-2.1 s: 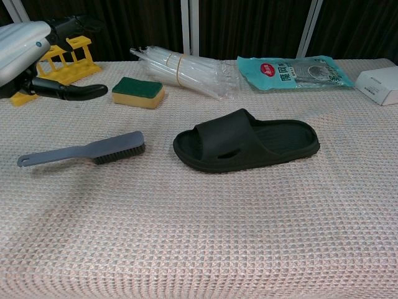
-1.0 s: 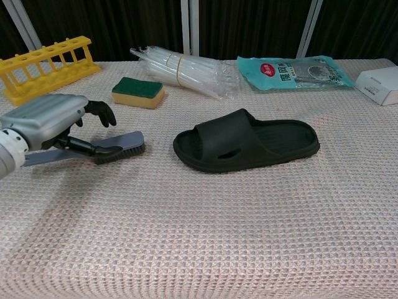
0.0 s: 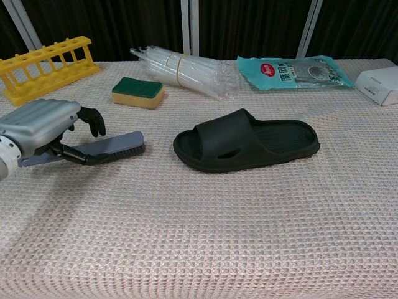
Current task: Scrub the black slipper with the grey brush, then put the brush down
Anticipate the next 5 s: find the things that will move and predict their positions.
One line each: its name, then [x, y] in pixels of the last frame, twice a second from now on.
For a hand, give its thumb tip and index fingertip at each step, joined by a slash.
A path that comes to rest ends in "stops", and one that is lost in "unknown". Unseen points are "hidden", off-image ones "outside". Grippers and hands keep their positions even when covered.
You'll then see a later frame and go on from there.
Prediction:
grey brush: [86, 151] [86, 151] [86, 151] [86, 151] [85, 146] [87, 138] [90, 130] [91, 120] [71, 91] [79, 91] [97, 85]
left robot hand: [109, 156]/[103, 135] [107, 155]/[101, 138] [107, 155]/[101, 139] [106, 155]/[101, 141] [103, 158]/[104, 140] [103, 152]/[106, 134] [107, 143]/[110, 125] [111, 131]/[113, 113] [92, 98]/[92, 81] [95, 96]/[97, 80] [111, 89]/[113, 73]
right robot hand: outside outside outside outside outside outside outside outside [397, 61]/[359, 31] [371, 125]/[326, 105] [341, 152]/[297, 136]

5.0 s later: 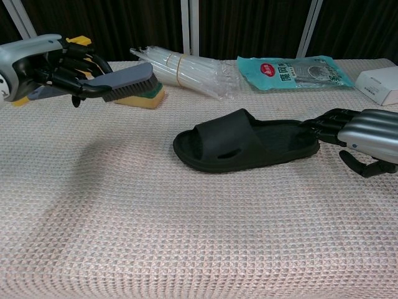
grey brush: [97, 85] [127, 93] [157, 103] [177, 110] [193, 114] [204, 112] [192, 112] [172, 115] [193, 112] [196, 115] [174, 116]
left robot hand: [111, 89]/[113, 73] [142, 96]/[142, 82] [171, 107]/[170, 93] [192, 116]/[191, 102] [209, 120]/[208, 106] [220, 118]/[219, 105] [207, 119]/[206, 105] [188, 122]/[188, 108] [209, 119]/[208, 105] [212, 121]/[211, 107] [190, 122]/[189, 109]
right robot hand: [341, 152]/[297, 136] [334, 164]/[290, 147] [334, 164]/[290, 147] [334, 164]/[290, 147] [334, 165]/[290, 147] [333, 165]/[290, 147] [333, 166]/[289, 147] [333, 167]/[289, 148] [332, 167]/[288, 148] stops

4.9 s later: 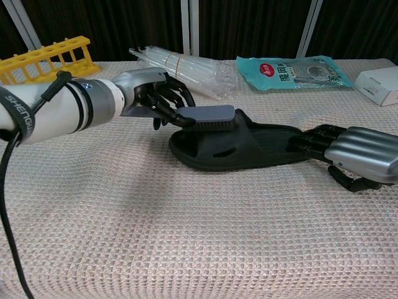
grey brush: [179, 115] [160, 118] [184, 119] [194, 106] [128, 83] [51, 94] [52, 130] [53, 142] stops
left robot hand: [195, 121]/[194, 108] [177, 125]/[176, 111] [200, 125]/[199, 111] [209, 111]/[209, 97] [145, 88]/[146, 72] [67, 99]/[70, 83] [69, 138]/[73, 122] [71, 151]/[75, 135] [67, 150]/[80, 128] [64, 146]/[81, 120] outside
right robot hand: [330, 167]/[286, 149] [328, 167]/[285, 149] [328, 167]/[284, 149] [327, 167]/[284, 149] [327, 168]/[284, 149] [364, 116]/[313, 91] outside outside outside outside outside

